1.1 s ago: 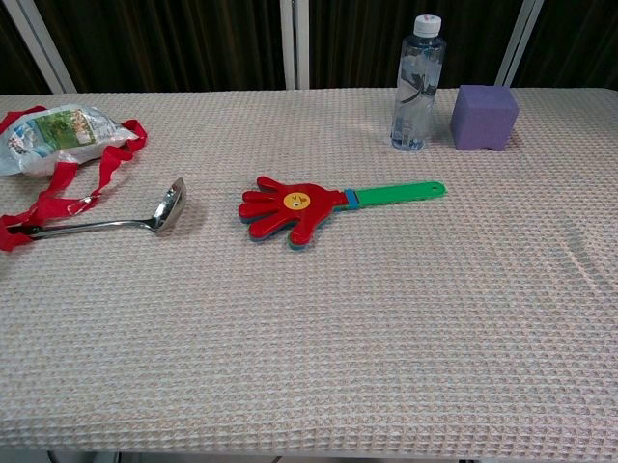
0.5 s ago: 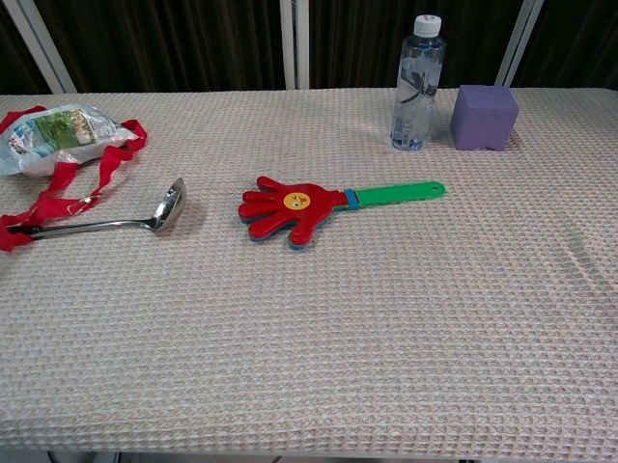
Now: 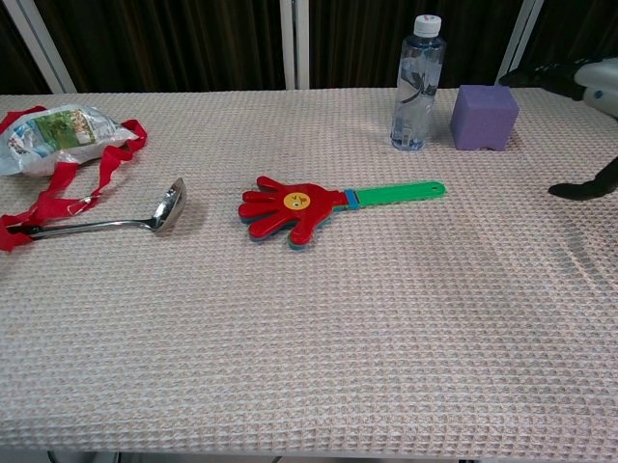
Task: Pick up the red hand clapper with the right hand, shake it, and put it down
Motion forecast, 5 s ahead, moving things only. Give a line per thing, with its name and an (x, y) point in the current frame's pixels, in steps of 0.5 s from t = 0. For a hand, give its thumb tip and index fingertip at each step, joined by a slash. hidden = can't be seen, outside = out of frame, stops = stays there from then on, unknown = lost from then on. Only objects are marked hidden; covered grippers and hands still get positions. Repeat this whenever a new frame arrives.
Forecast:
red hand clapper with green handle: (330, 204) (330, 204) (330, 204) (330, 204) (330, 204) (326, 182) (337, 133) (377, 43) (373, 41) (368, 114) (367, 64)
right robot hand: (550, 190)/(501, 81) (393, 215)/(355, 141) (352, 208)/(332, 164) (334, 213)/(325, 187) (333, 213)/(325, 189) (332, 189)/(326, 171) (345, 144)/(345, 122) (371, 58)/(384, 35) (363, 51)/(376, 36) (377, 123)/(373, 97) (372, 72)/(376, 49)

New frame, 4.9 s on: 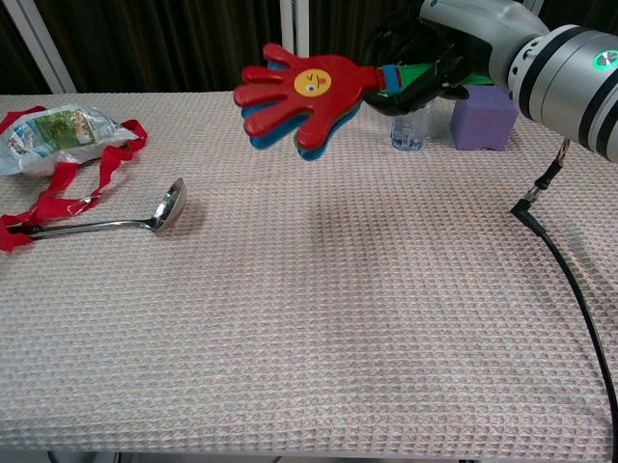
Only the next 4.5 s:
red hand clapper with green handle: (354, 85) (406, 0) (402, 30) (386, 143) (388, 93) (456, 0) (406, 0) (382, 114) (364, 168) (357, 206)
right robot hand: (365, 96)/(367, 66) (391, 0)/(402, 0) (391, 31)/(398, 27) (394, 150)/(384, 126) (393, 101)/(388, 80) (433, 0)/(444, 0) (398, 14)/(410, 0) (389, 123)/(384, 95) (370, 177)/(366, 154) (415, 180)/(410, 96)

